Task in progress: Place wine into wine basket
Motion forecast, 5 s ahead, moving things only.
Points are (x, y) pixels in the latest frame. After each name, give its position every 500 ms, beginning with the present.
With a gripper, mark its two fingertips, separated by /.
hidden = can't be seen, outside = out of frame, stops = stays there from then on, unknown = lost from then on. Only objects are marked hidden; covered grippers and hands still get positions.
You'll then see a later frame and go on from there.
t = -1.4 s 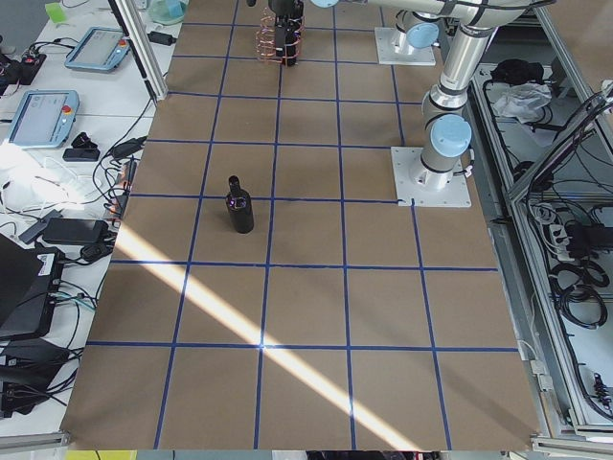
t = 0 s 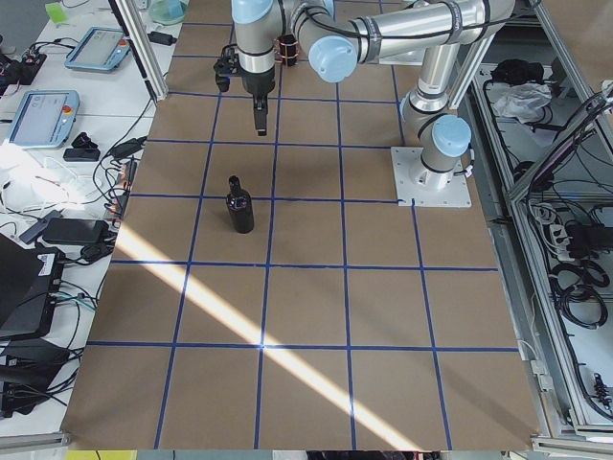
dark wine bottle: (239, 208) (239, 208) (239, 208) (239, 207) (239, 200) (262, 169) (289, 132) (311, 102) (325, 94) stops
robot's left gripper: (261, 141)/(262, 117) (242, 180)/(246, 155) (234, 197)/(240, 172) (236, 194)/(240, 181) (237, 185)/(239, 176) (260, 154)/(262, 146) (293, 110)/(293, 103) (320, 76)/(318, 69) (334, 75)/(332, 69) (332, 73)/(331, 67) (327, 74)/(326, 67)

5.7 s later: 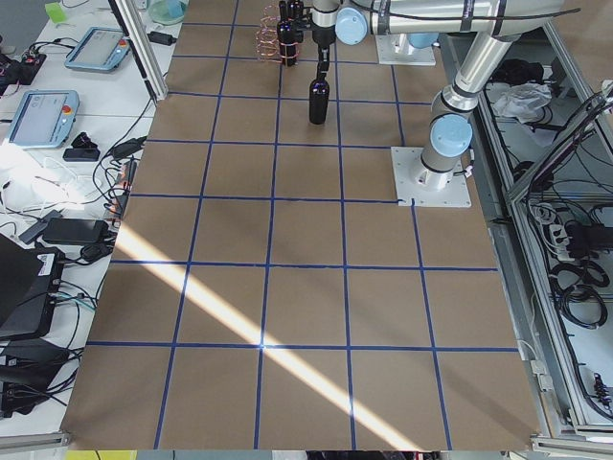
robot's left gripper: (324, 76)/(323, 70) (323, 77)/(323, 71) (317, 73)/(315, 58) (301, 66)/(296, 46) (290, 69)/(290, 48) (273, 69)/(274, 48) (266, 70)/(268, 50) stops
robot's right gripper: outside outside outside outside (306, 6)/outside (307, 40)/(310, 26) (310, 62)/(315, 47) (316, 75)/(320, 59) (319, 81)/(323, 66) (321, 80)/(323, 72) (319, 72)/(321, 67)

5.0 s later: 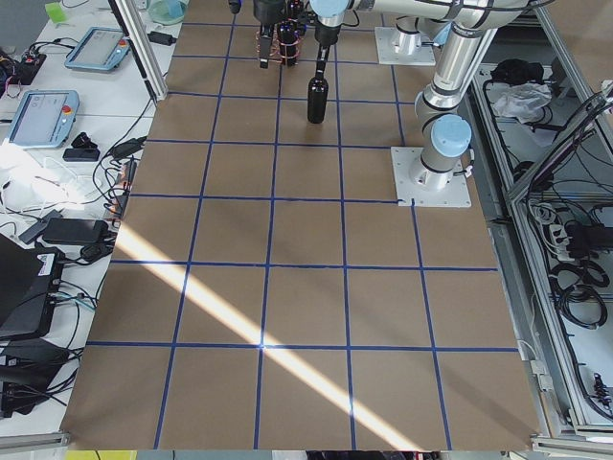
dark wine bottle: (317, 95) (314, 65) (311, 36) (309, 7) (302, 8) (295, 10) (295, 14) (294, 17) (294, 18) stops
robot's right gripper: (319, 71)/(320, 66) (319, 30)/(320, 25) outside outside outside outside outside outside outside outside outside

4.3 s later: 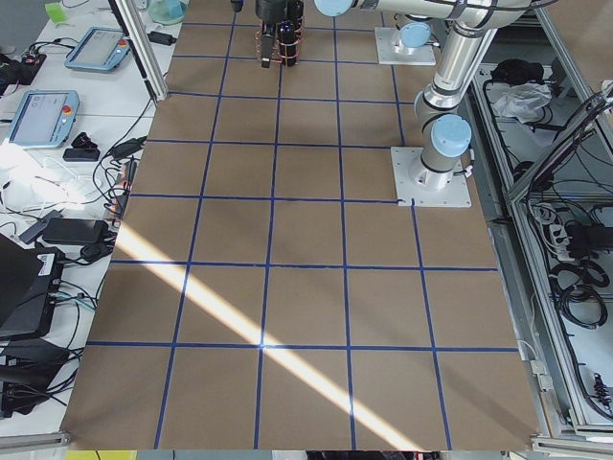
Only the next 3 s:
robot's right gripper: outside outside (292, 0)/outside outside outside outside outside

